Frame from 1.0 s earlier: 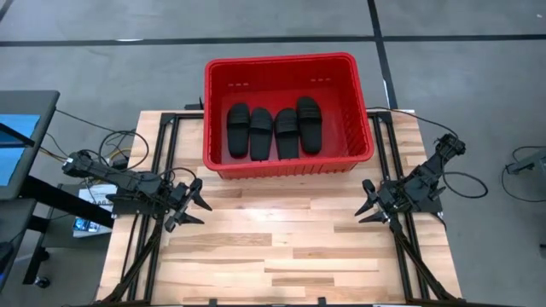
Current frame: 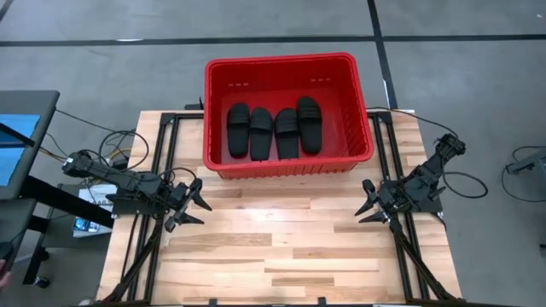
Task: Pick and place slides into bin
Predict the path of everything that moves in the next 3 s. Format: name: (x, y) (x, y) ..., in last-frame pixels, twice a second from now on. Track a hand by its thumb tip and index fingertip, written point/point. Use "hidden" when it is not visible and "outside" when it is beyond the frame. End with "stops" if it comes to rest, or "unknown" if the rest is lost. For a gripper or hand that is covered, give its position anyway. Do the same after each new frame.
hand: (0, 269)/(5, 260) (0, 264)/(8, 255) (0, 260)/(3, 250) stops

